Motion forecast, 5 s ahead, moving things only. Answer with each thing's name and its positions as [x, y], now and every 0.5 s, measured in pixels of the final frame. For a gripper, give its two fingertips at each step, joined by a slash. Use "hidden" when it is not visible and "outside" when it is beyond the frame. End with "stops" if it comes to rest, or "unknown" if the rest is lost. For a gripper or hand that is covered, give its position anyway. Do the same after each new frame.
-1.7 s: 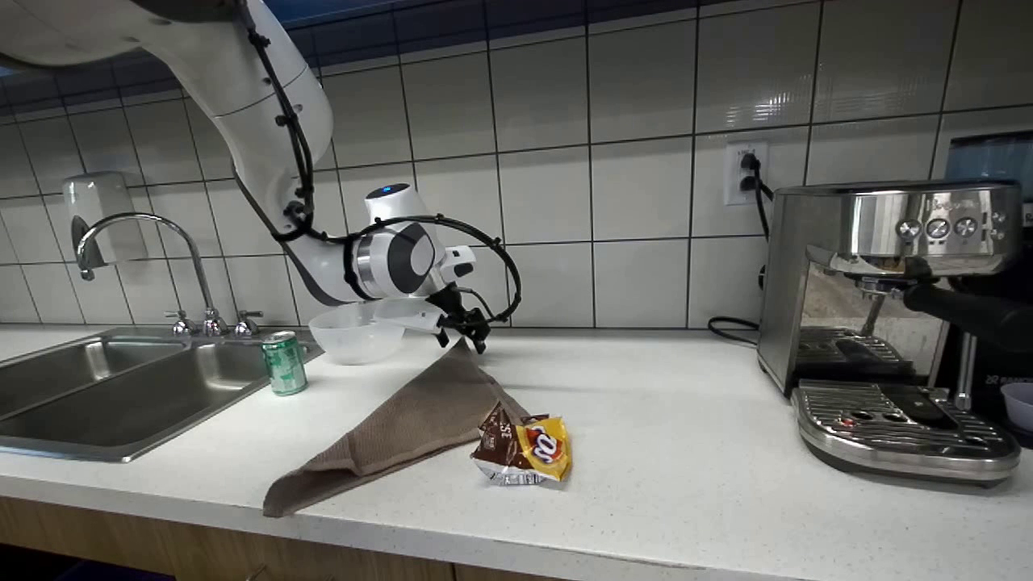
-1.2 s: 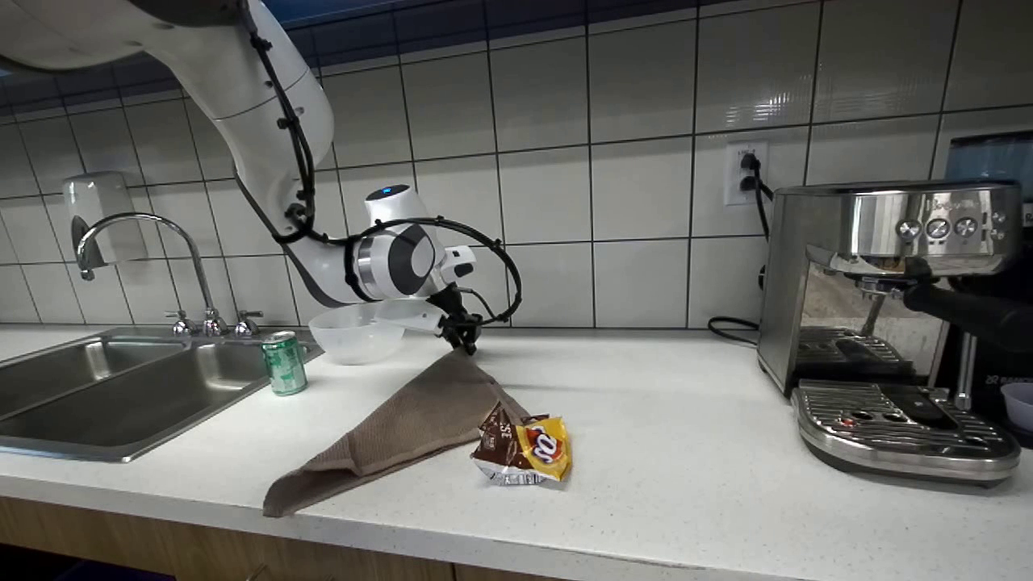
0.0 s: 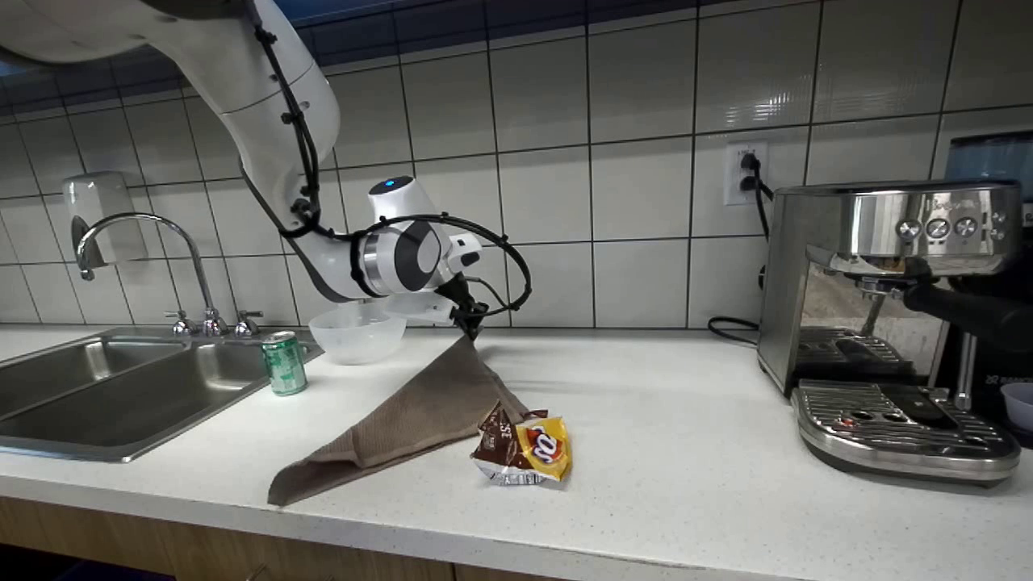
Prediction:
gripper: [475, 339]/[473, 339] [474, 329]/[473, 329] [472, 327]/[471, 327] [472, 328]/[471, 328] [466, 326]/[464, 326] [456, 323]/[454, 323] [455, 324]/[454, 324] [449, 327]/[448, 327] [440, 326]/[439, 326] [430, 324]/[428, 323] [422, 313]/[420, 313]

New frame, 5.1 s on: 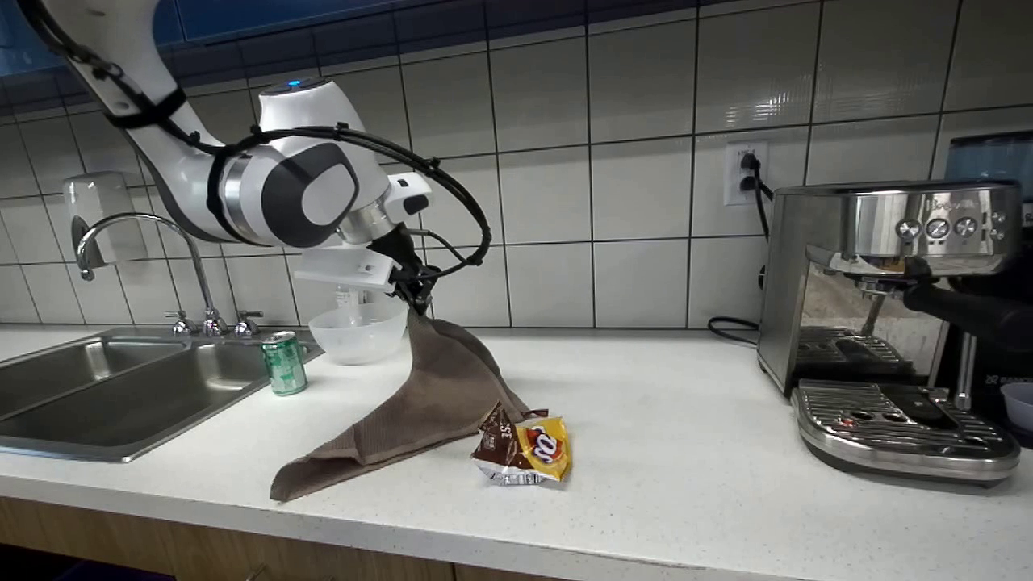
gripper: [422, 312]/[420, 312] [420, 301]/[419, 301] [413, 295]/[412, 295] [405, 294]/[404, 294] [405, 299]/[403, 299] [390, 309]/[389, 309] [387, 314]/[386, 314] [377, 320]/[376, 320] [368, 330]/[366, 330] [363, 336]/[361, 336] [359, 342]/[357, 342]

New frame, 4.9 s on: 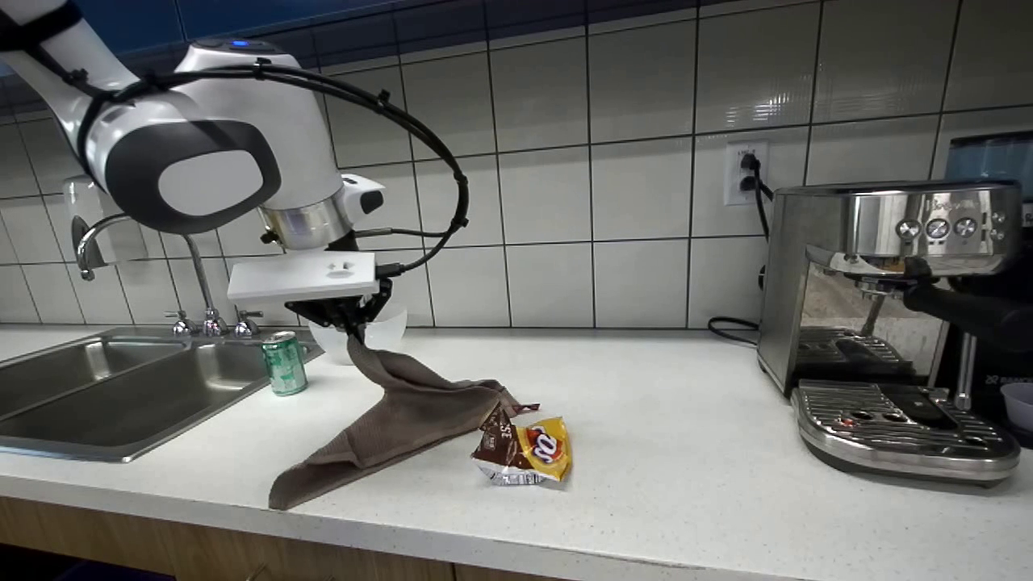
gripper: [359, 341]/[357, 342] [360, 344]/[358, 345] [361, 348]/[359, 348] [353, 362]/[351, 362] [344, 391]/[342, 391] [344, 413]/[342, 413] [350, 415]/[348, 416] [355, 416]/[346, 417] [375, 407]/[326, 415] [385, 387]/[318, 396] [387, 379]/[320, 386]

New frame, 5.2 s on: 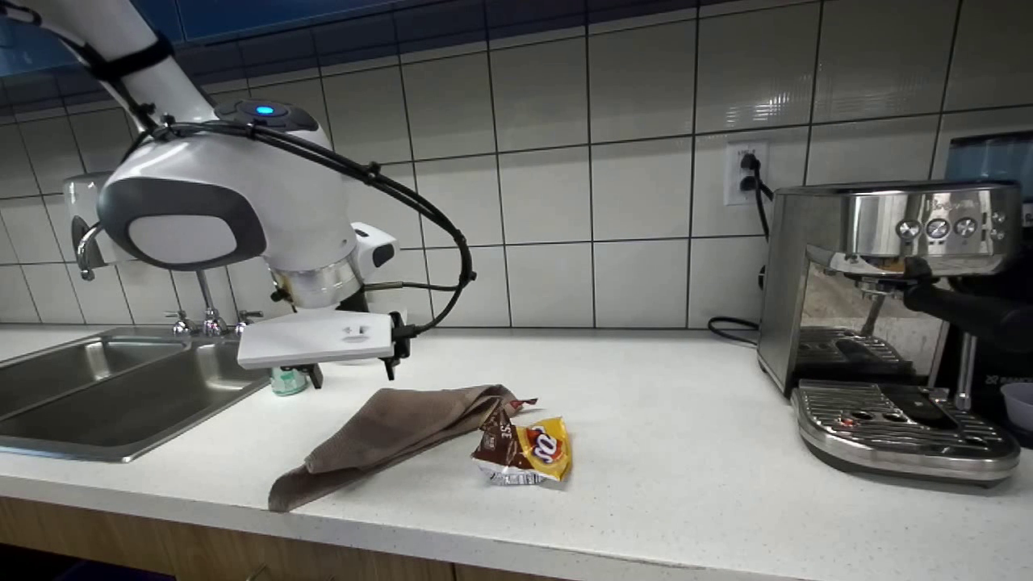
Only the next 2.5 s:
gripper: [388, 377]/[321, 384] [397, 359]/[330, 366] [381, 330]/[308, 334] [385, 318]/[312, 323] [374, 319]/[300, 323] [362, 326]/[287, 329]

